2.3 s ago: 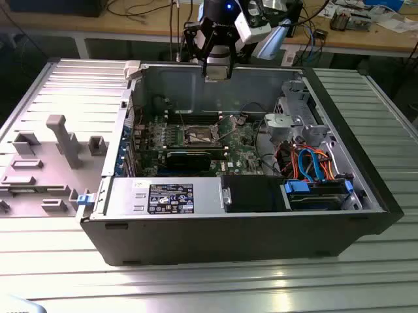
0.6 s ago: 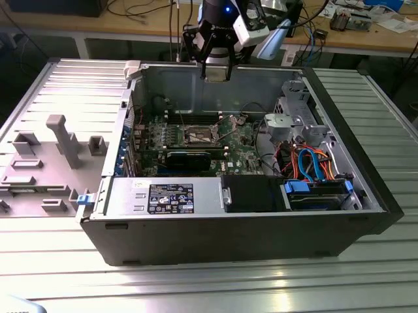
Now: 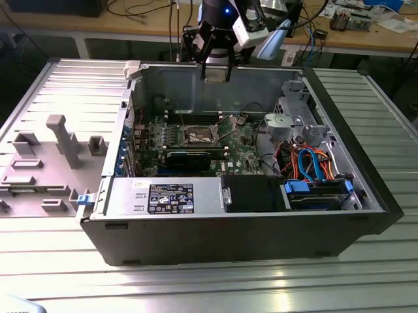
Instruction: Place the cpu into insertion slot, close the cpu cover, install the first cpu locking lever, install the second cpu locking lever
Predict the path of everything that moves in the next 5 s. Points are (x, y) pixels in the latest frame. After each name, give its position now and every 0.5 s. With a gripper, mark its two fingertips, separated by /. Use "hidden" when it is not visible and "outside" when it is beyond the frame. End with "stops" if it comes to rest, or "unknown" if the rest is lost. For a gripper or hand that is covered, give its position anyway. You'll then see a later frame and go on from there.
silver CPU: (215, 76) (215, 76) (215, 77) (215, 78) (215, 79) (215, 79) (215, 81) (214, 82) (214, 84) stops
gripper: (225, 80)/(204, 78) (225, 81)/(204, 80) (225, 82)/(204, 81) (225, 83)/(204, 82) (225, 83)/(204, 82) (224, 84)/(204, 83) (224, 87)/(204, 86) stops

